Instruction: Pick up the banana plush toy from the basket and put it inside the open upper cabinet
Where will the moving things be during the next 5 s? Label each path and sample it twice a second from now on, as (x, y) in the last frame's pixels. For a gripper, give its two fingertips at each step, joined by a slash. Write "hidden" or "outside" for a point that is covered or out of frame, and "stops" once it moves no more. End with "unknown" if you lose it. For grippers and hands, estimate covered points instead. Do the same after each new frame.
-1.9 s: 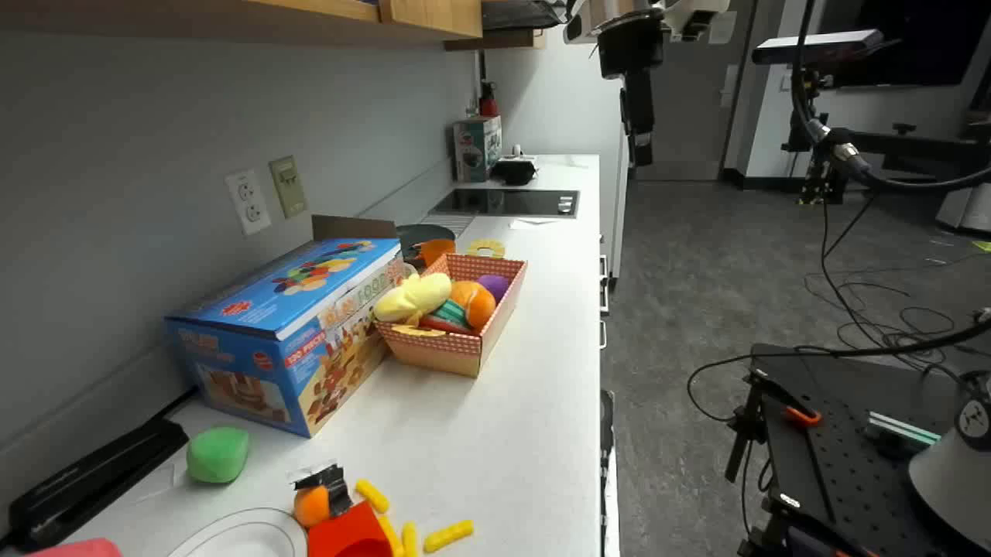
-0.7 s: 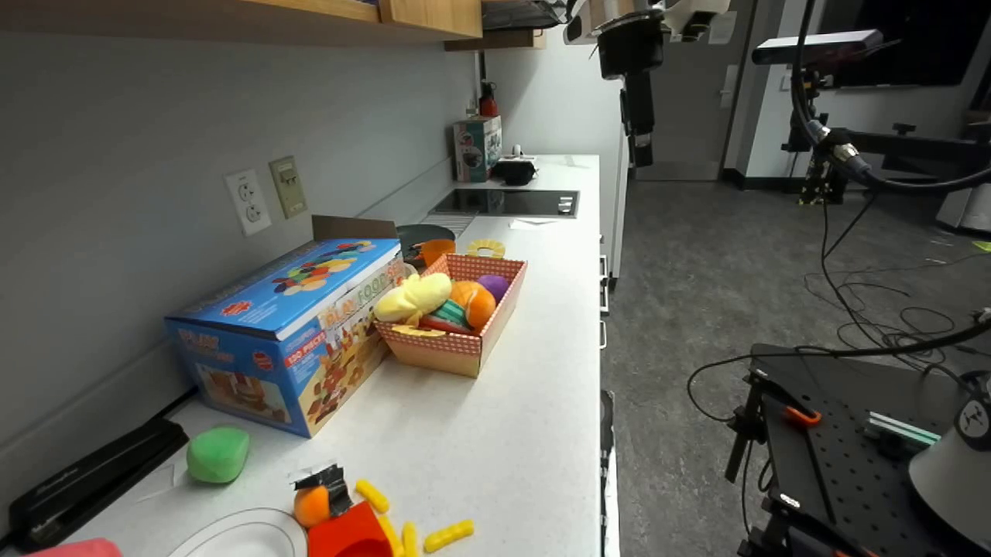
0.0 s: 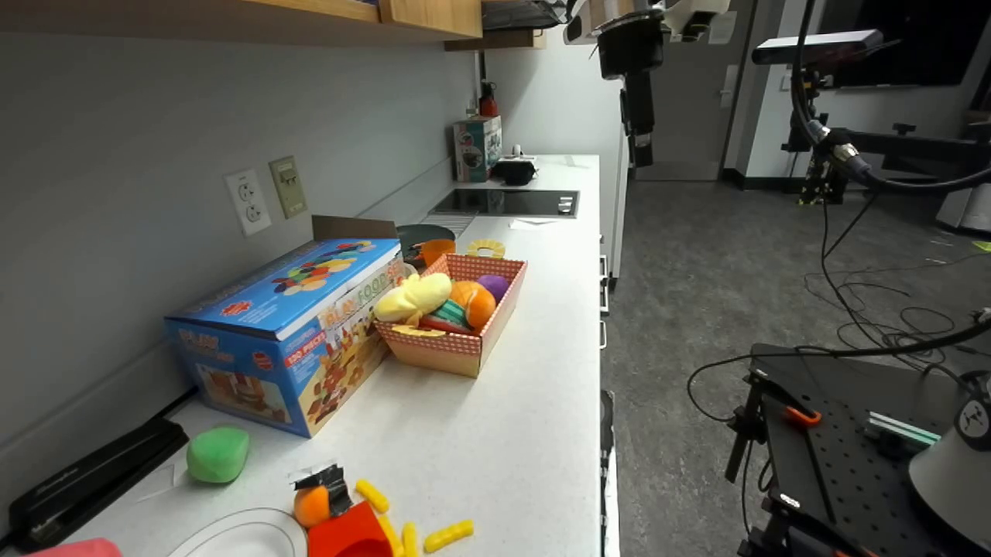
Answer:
gripper: (639, 160)/(644, 166) (639, 160)/(644, 166) (639, 160)/(644, 166) (639, 160)/(644, 166) (639, 161)/(644, 166) (636, 158)/(644, 164) (650, 75)/(668, 70) outside outside outside outside

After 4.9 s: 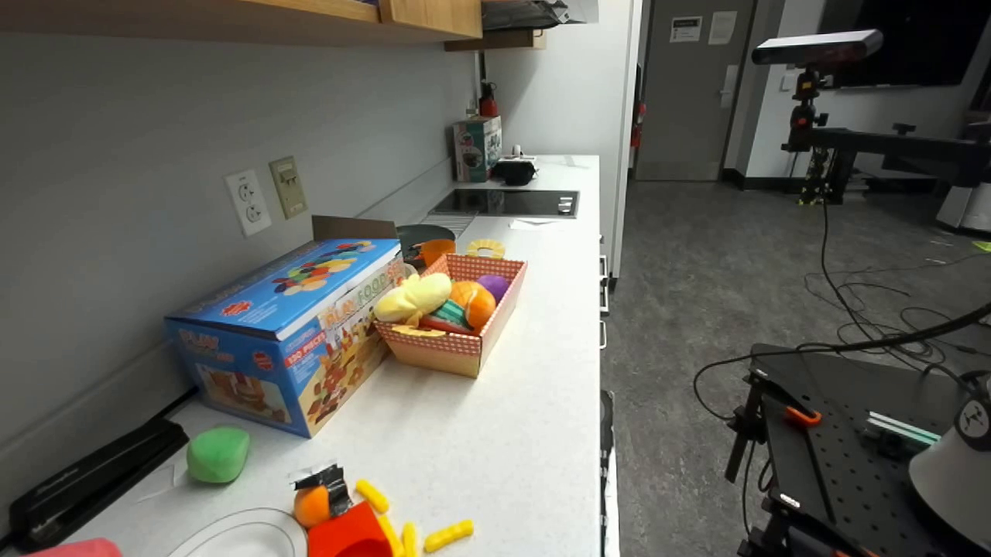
gripper: outside outside outside outside outside outside outside (793, 12)/outside (793, 12)/outside (759, 61)/(846, 45) (719, 141)/(768, 139)

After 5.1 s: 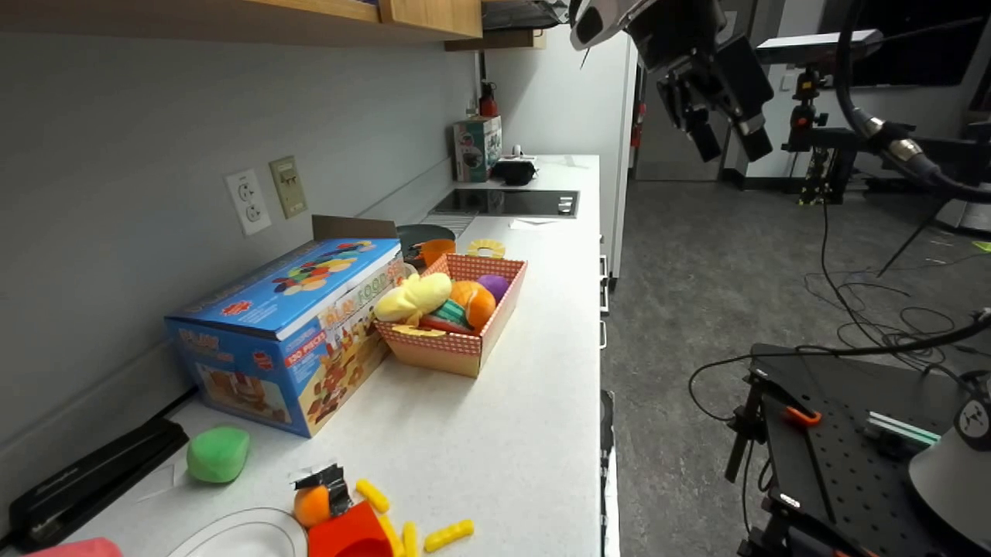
gripper: (714, 156)/(757, 157) (697, 175)/(731, 180) (612, 182)/(629, 195) (562, 192)/(571, 208) (536, 201)/(542, 219) (535, 200)/(540, 218) (557, 213)/(565, 230) (496, 212)/(499, 235) (464, 215)/(465, 241) (464, 215)/(465, 241) (460, 225)/(460, 250)

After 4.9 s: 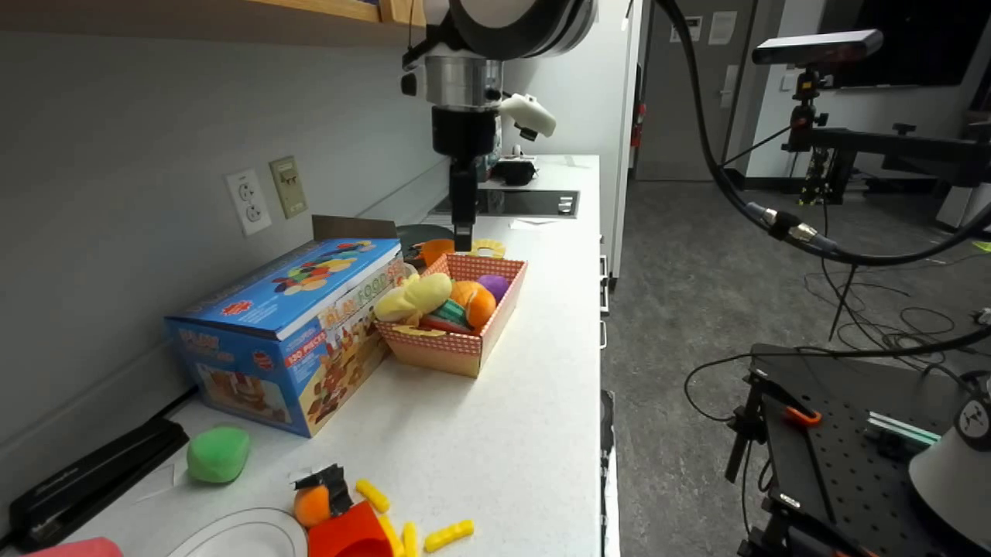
gripper: (462, 223)/(463, 249) (444, 233)/(443, 259) (444, 233)/(443, 259) (444, 234)/(443, 261) (447, 241)/(446, 267) (454, 255)/(453, 281) (454, 257)/(453, 283) (420, 253)/(416, 281) (413, 256)/(410, 285) (416, 259)/(411, 286) (431, 268)/(425, 293)

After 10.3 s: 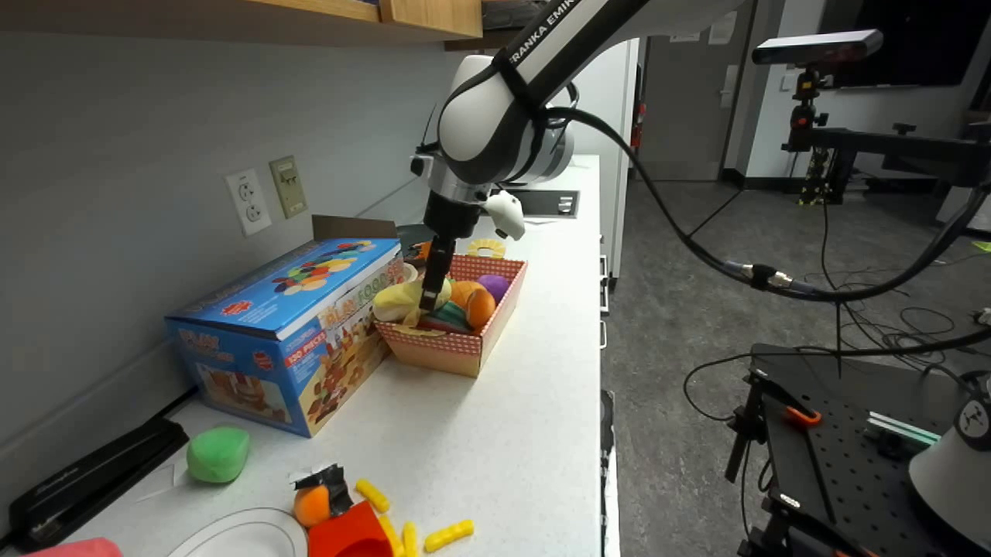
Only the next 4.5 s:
gripper: (433, 281)/(427, 307) (433, 281)/(427, 307) (433, 281)/(427, 307) (433, 282)/(427, 308) (427, 293)/(423, 312) (424, 303)/(422, 310) (426, 294)/(423, 315) (427, 288)/(423, 314) (423, 296)/(419, 317) (418, 305)/(417, 311)

